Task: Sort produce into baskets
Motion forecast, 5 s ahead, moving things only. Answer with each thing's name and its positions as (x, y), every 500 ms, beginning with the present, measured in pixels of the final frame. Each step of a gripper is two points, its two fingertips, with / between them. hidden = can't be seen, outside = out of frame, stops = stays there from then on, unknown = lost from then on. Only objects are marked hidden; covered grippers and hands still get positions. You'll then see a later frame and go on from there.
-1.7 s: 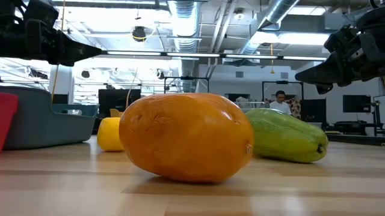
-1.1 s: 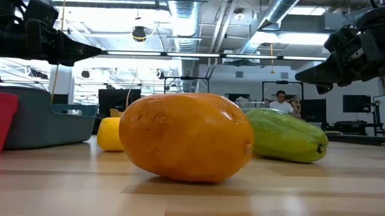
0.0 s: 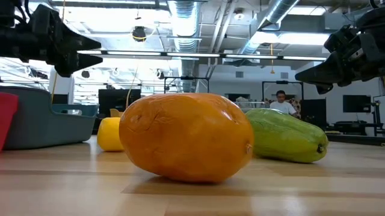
yellow lemon: (115, 134) (115, 134) (115, 134) (115, 134) (115, 134) (115, 134) (114, 134) (130, 111) (151, 84) hidden hidden
robot's left gripper: (102, 59)/(100, 46) (112, 32)/(110, 15) (150, 25)/(138, 9) (154, 59)/(129, 48) (136, 112)/(102, 116) (135, 122)/(105, 130) (131, 142)/(98, 154) (131, 136)/(111, 142) (163, 89)/(152, 91) (158, 92)/(155, 95) (151, 93)/(152, 98)
robot's right gripper: (296, 79)/(296, 80) (296, 79)/(296, 80) (296, 79)/(296, 80) (296, 79)/(296, 80) (296, 79)/(296, 80) (296, 77)/(295, 79) (296, 75)/(294, 78) (296, 70)/(294, 73) (297, 68)/(295, 72) (299, 64)/(294, 74) (301, 59)/(292, 75)

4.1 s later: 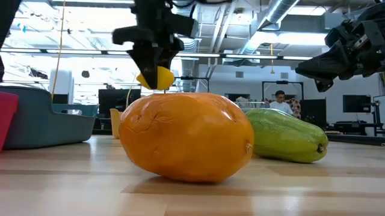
orange-yellow citrus fruit: hidden hidden hidden hidden hidden hidden hidden hidden hidden (181, 56) (161, 76)
robot's left gripper: (164, 86)/(155, 89) (155, 92)/(153, 96) (150, 93)/(150, 98) (141, 77)/(141, 80) (136, 50)/(140, 48) (123, 68)/(126, 64) (131, 68)/(134, 63) (131, 67)/(134, 60) stops
robot's right gripper: (298, 67)/(295, 72) (300, 62)/(293, 75) (300, 52)/(291, 69) (297, 16)/(283, 34) (274, 41)/(260, 54) (259, 93)/(246, 96) (262, 134)/(249, 130) (255, 126)/(246, 125) (185, 60)/(186, 61) (172, 53)/(178, 55) (152, 75)/(160, 76)

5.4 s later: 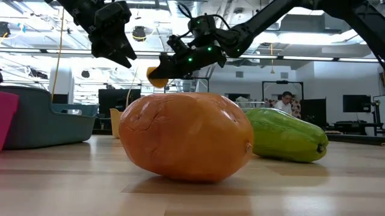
orange-yellow citrus fruit: hidden hidden hidden hidden hidden hidden (187, 97) (174, 90) (157, 90) hidden hidden
robot's left gripper: (132, 66)/(136, 59) (144, 55)/(146, 45) (182, 54)/(179, 46) (199, 93)/(188, 96) (199, 116)/(182, 121) (202, 129)/(185, 137) (194, 120)/(182, 124) (180, 79)/(176, 81) (158, 88)/(158, 90) (155, 88)/(154, 92) (155, 87)/(155, 91)
robot's right gripper: (150, 76)/(159, 76) (171, 50)/(179, 52) outside/(233, 11) (273, 3)/(261, 23) (275, 12)/(262, 32) (272, 16)/(260, 36) stops

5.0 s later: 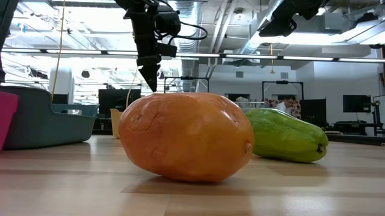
dark avocado: hidden hidden hidden hidden hidden (294, 111) (266, 70) (247, 70) hidden hidden hidden
robot's left gripper: (155, 87)/(155, 91) (153, 65)/(154, 65) (143, 61)/(143, 55) (148, 63)/(146, 58) (148, 63)/(146, 57) (148, 63)/(147, 57) (148, 63)/(147, 55) (148, 63)/(147, 55) (151, 62)/(146, 54) (155, 99)/(146, 98) (159, 116)/(150, 118)
robot's right gripper: (273, 17)/(260, 37) (279, 20)/(266, 41) (302, 89)/(303, 90) (291, 108)/(297, 109) (289, 141)/(296, 134) (291, 133)/(295, 130) (258, 69)/(263, 75) (238, 77)/(243, 77) (240, 88)/(247, 85) (234, 66)/(241, 66) (234, 53)/(237, 54)

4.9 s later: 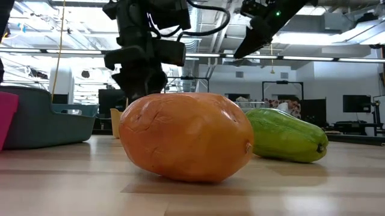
dark avocado: hidden hidden hidden (199, 77) (207, 65) (209, 64) hidden hidden hidden hidden hidden
green papaya: (282, 136) (282, 136) (282, 136) (282, 136) (282, 136) (282, 136) (282, 136) (282, 136) (285, 135) (282, 129) (236, 100)
robot's left gripper: (158, 117)/(147, 118) (151, 128)/(141, 131) (154, 129)/(146, 133) (176, 108)/(171, 105) (213, 55)/(217, 53) (205, 61)/(212, 60) (205, 61)/(212, 60) (199, 57)/(205, 57) (196, 61)/(201, 60) (195, 60)/(200, 59) (163, 31)/(165, 23)
robot's right gripper: (234, 57)/(238, 57) (232, 37)/(232, 40) (244, 26)/(239, 35) (264, 18)/(259, 38) (278, 3)/(267, 30) (269, 18)/(265, 44) (260, 63)/(257, 79) (258, 93)/(274, 110) (261, 120)/(280, 131) (262, 132)/(278, 141) (190, 70)/(207, 93)

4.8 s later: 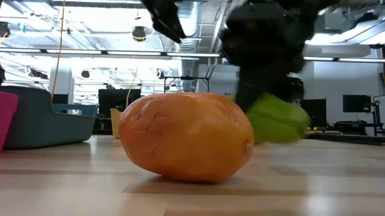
green papaya: (266, 118) (190, 73) (114, 28) (72, 59) (67, 92) hidden hidden hidden hidden hidden hidden
robot's left gripper: (181, 43)/(185, 39) (143, 11)/outside outside outside outside outside outside outside (213, 18)/outside (209, 94)/(179, 76) (198, 130)/(161, 142)
robot's right gripper: (239, 113)/(255, 127) (141, 23)/(155, 51) (108, 10)/(122, 36) (65, 39)/(84, 61) (68, 46)/(85, 74) (63, 38)/(81, 65) (144, 34)/(155, 47) (227, 28)/(231, 41) (261, 11)/(260, 30) (268, 1)/(263, 23) outside/(265, 20)

